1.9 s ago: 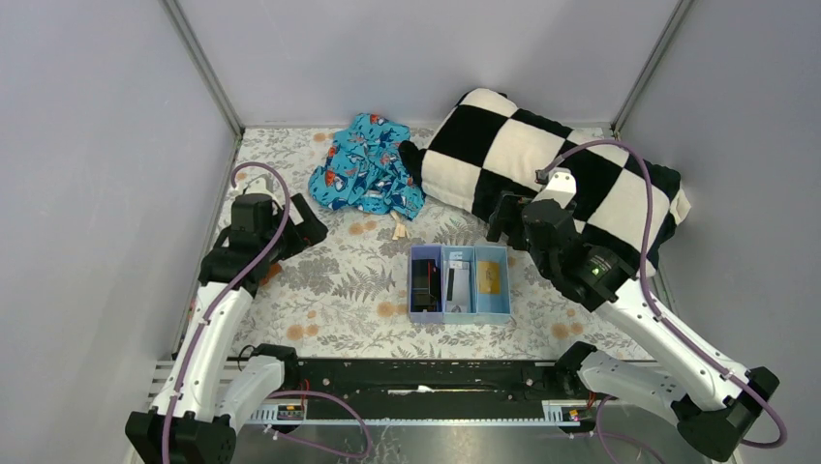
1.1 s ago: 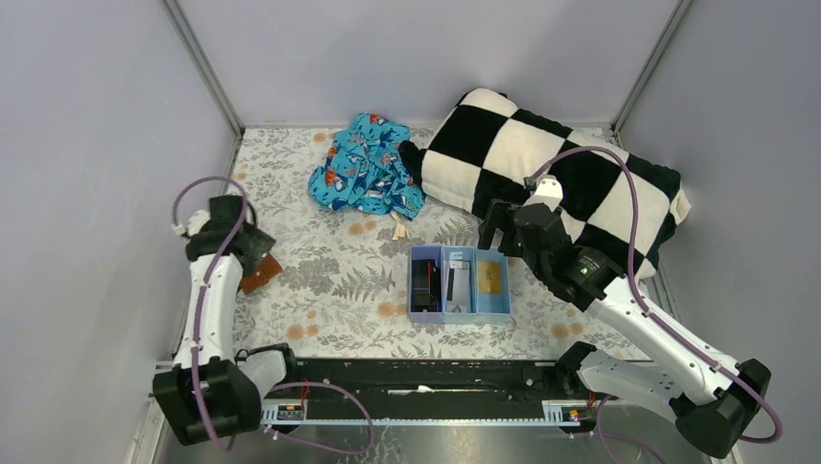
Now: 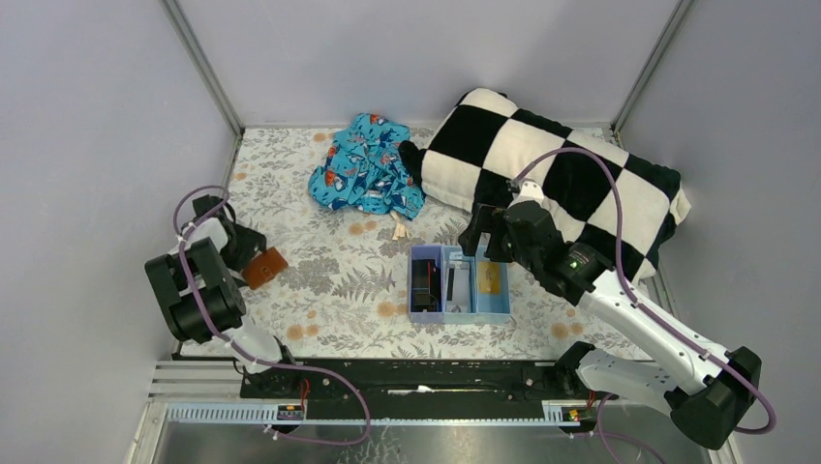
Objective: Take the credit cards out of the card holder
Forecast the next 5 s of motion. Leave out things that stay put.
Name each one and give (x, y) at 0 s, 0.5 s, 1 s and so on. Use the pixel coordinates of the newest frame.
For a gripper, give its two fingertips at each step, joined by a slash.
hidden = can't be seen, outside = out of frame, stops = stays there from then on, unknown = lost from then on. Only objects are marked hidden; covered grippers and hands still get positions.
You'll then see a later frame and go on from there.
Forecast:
brown leather card holder: (264, 268) (305, 248) (327, 246) (337, 257) (343, 263) (343, 262) (345, 269) (349, 285) stops
robot's left gripper: (248, 282)/(265, 252) (303, 250)/(331, 231) (310, 219)/(341, 210) (314, 241)/(345, 233) (326, 277)/(358, 264) (311, 248)/(336, 230) (348, 242)/(375, 233) (361, 246)/(392, 239) (301, 281)/(328, 260) (299, 292)/(323, 267) (302, 291)/(326, 266)
robot's right gripper: (460, 236)/(496, 239) (451, 244)/(485, 246) (451, 249)/(484, 250) (459, 249)/(494, 251) (446, 254)/(481, 250) (397, 257)/(431, 241) (423, 266)/(458, 253) (414, 267)/(449, 255) (346, 284)/(375, 271) (344, 288)/(361, 281) (346, 279)/(356, 275)

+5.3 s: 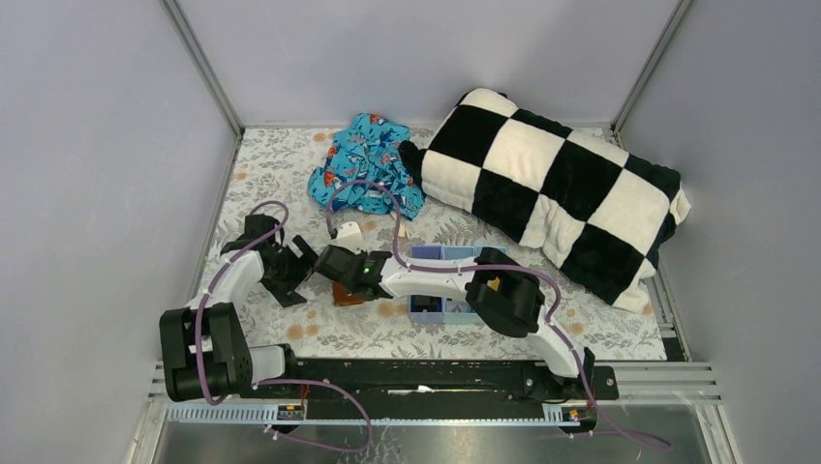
brown leather card holder: (350, 285) (361, 286) (356, 295) (353, 298) (356, 299) (361, 299) (363, 299) (363, 299) (362, 299) (349, 298) (347, 295)
robot's left gripper: (307, 299)/(330, 273) (309, 294)/(333, 269) (302, 274)/(328, 251) (313, 292)/(336, 268) (316, 289)/(340, 266) (332, 290)/(356, 270) (342, 297)/(369, 279) (349, 298)/(374, 280) (364, 285)/(365, 285) (344, 276)/(344, 276) (362, 280)/(365, 279)
robot's right gripper: (354, 277)/(354, 277) (369, 273)/(369, 273) (349, 267)/(349, 267) (368, 272)/(368, 272) (399, 278)/(399, 278) (402, 279)/(402, 279) (403, 279)/(403, 279) (402, 280)/(402, 280) (400, 281)/(400, 281) (388, 276)/(401, 273) (389, 267)/(402, 264)

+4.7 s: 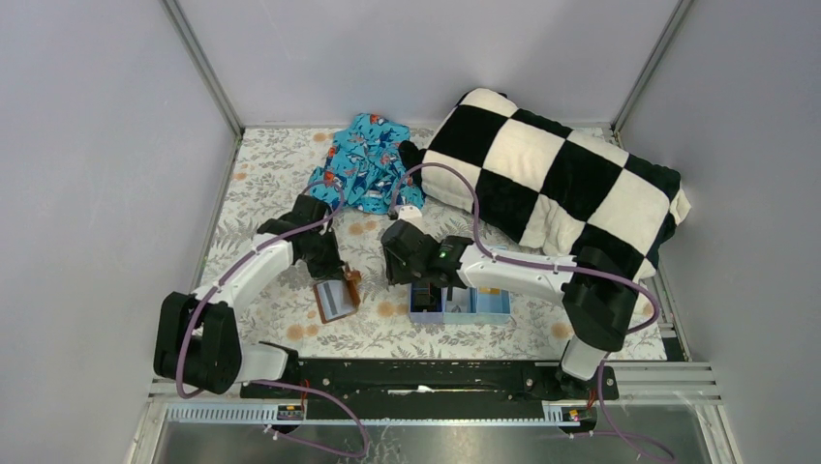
brown leather card holder: (337, 297) (355, 294) (360, 293) (361, 294) stops
robot's left gripper: (346, 277)/(346, 277) (372, 281)/(377, 279) (376, 283)/(384, 280) (378, 268)/(386, 264) (353, 260)/(367, 252) (341, 296)/(358, 288) (342, 296)/(358, 287) (342, 295)/(359, 287) (343, 295)/(360, 286) (349, 293)/(365, 284) (364, 284)/(378, 274)
robot's right gripper: (386, 273)/(399, 269) (388, 269)/(401, 267) (376, 289)/(379, 288) (378, 294)/(378, 294) (385, 290)/(385, 290) (392, 291)/(392, 291) stops

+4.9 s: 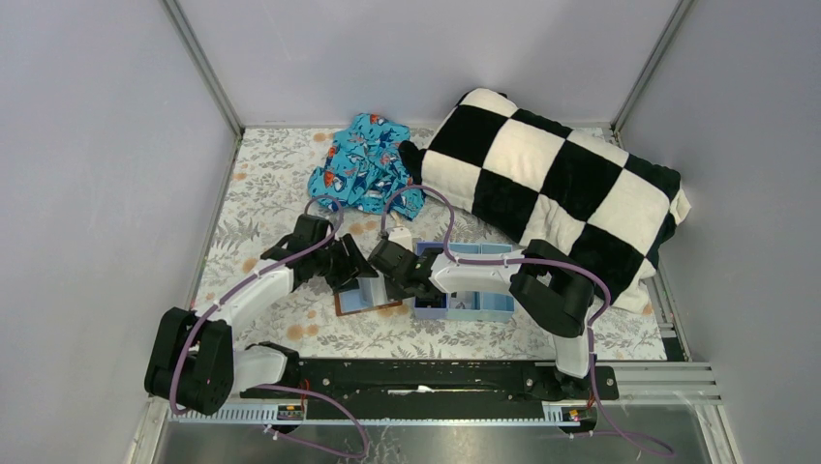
robot's right gripper: (392, 292)/(392, 292) (392, 292)/(392, 292) (392, 292)/(392, 292) (395, 288)/(396, 288) (389, 282)/(390, 282) (393, 284)/(394, 284) (389, 286)/(390, 286) (387, 287)/(388, 287) (384, 287)/(385, 287) (382, 283)/(388, 282) (377, 283)/(385, 281)

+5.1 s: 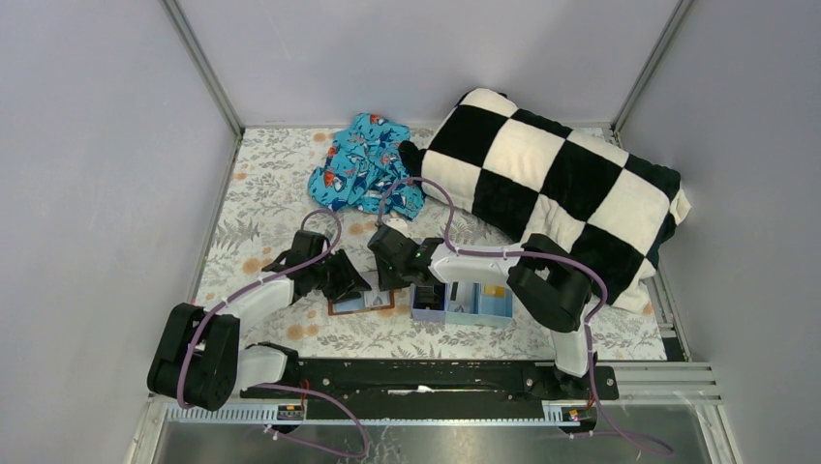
robot's left gripper: (361, 295)/(370, 288) (361, 294)/(369, 289) (364, 291)/(365, 290) (364, 290)/(364, 290) (362, 289)/(362, 289) (363, 289)/(363, 289) (360, 288)/(360, 288) (354, 292)/(354, 292) (354, 296)/(354, 296) (356, 281)/(356, 281) (357, 278)/(357, 278)

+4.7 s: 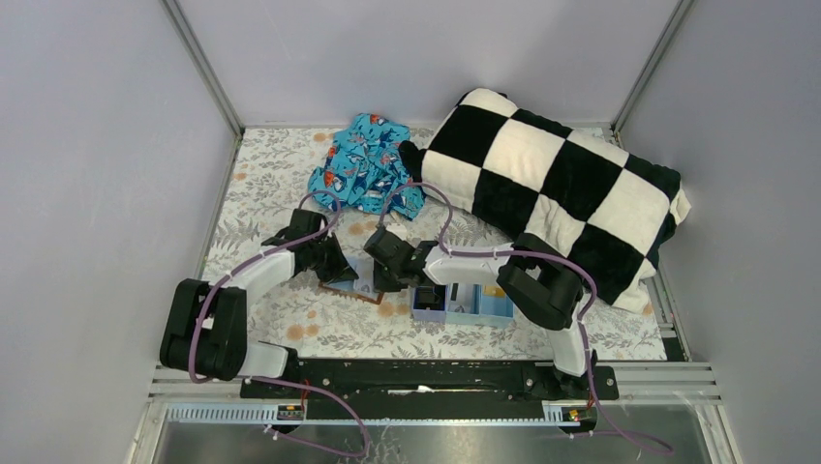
robot's right gripper: (374, 287)/(375, 287) (377, 276)/(385, 275) (361, 259)/(369, 259) (369, 269)/(378, 268) (373, 269)/(381, 269) (372, 269)/(380, 269) (371, 269)/(378, 269) (373, 266)/(381, 266) stops

